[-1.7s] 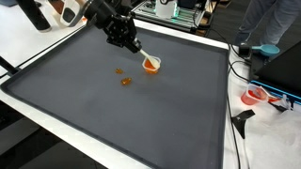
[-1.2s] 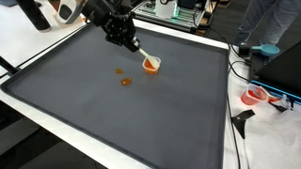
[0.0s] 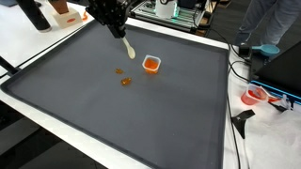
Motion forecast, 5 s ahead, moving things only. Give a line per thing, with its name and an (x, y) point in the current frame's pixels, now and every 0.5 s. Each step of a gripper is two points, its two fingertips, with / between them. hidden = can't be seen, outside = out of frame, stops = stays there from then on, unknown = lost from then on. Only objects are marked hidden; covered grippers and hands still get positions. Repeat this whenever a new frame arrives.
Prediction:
white plastic spoon: (127, 46) (125, 45) (122, 45) (119, 45) (114, 47) (108, 50) (104, 52) stops
gripper: (119, 36)/(122, 36) (115, 34)/(119, 35) (114, 33)/(117, 34) (112, 34)/(116, 35) (104, 40)/(107, 42) (102, 45)/(104, 48) (103, 46)/(104, 49) (103, 46)/(104, 49) (105, 48)/(106, 51) stops

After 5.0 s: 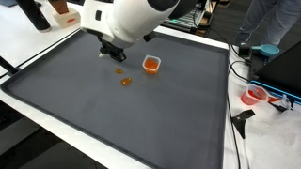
white plastic spoon: (104, 53) (106, 51) (107, 49) (110, 47) (112, 45) (131, 48) (145, 50) (148, 53) (146, 55) (145, 57) (145, 58)
gripper: (103, 49)/(105, 52) (103, 47)/(106, 49) (101, 41)/(104, 43) (103, 37)/(106, 38) (104, 34)/(108, 36) (116, 38)/(119, 38) (142, 42)/(146, 42) (144, 43)/(147, 43) (140, 47)/(143, 47) (141, 48)/(144, 48) (141, 51)/(144, 52)

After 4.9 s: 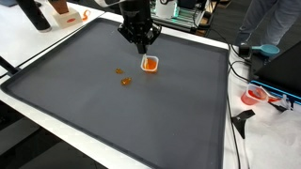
clear cup of orange jelly: (150, 64) (151, 65) (151, 65) (151, 65) (152, 65) (151, 67) (151, 67) (153, 67) (156, 67) stops
gripper: (141, 52)/(144, 52) (141, 50)/(144, 51) (139, 50)/(142, 50) (137, 51)/(140, 51) (138, 53)/(141, 53) (137, 55)/(139, 54) (134, 56)/(136, 55) (134, 54)/(136, 53) (137, 52)/(138, 51) stops

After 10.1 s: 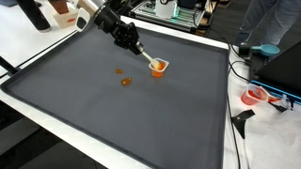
white plastic spoon: (150, 59) (150, 59) (151, 59) (154, 58) (152, 58) (153, 60) (153, 61) (153, 61) (154, 59) (154, 58) (150, 52)
small orange jelly piece: hidden hidden hidden (162, 65) (161, 66) (161, 67) (161, 68) (161, 68) (162, 66) (162, 64) (159, 59)
gripper: (141, 53)/(142, 52) (141, 54)/(142, 53) (142, 54)/(144, 53) (144, 53)/(145, 52) (143, 54)/(144, 53) (143, 55)/(145, 54) (144, 57)/(145, 55) (144, 58)/(145, 57) (144, 56)/(145, 55) (144, 54)/(145, 53) (139, 50)/(140, 48)

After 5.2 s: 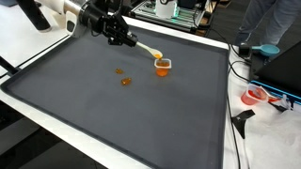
white plastic spoon: (147, 49) (140, 35) (133, 21) (126, 11) (121, 19) (122, 25) (123, 28) (126, 29) (128, 30) (129, 32) (127, 40)
small orange jelly piece: (158, 56) (150, 43) (143, 30) (136, 22) (129, 32) (128, 37) (128, 40) (130, 54) (131, 59) stops
tiny orange jelly piece: (160, 59) (157, 65) (154, 71) (152, 75) stops
gripper: (136, 45)/(137, 43) (127, 28)/(128, 25) (118, 13)/(119, 10) (111, 1)/outside (110, 9)/(112, 7) (113, 15)/(115, 14) (115, 16)/(118, 16) (120, 19)/(123, 19) (122, 18)/(125, 19) (127, 21)/(130, 22) (128, 31)/(131, 33)

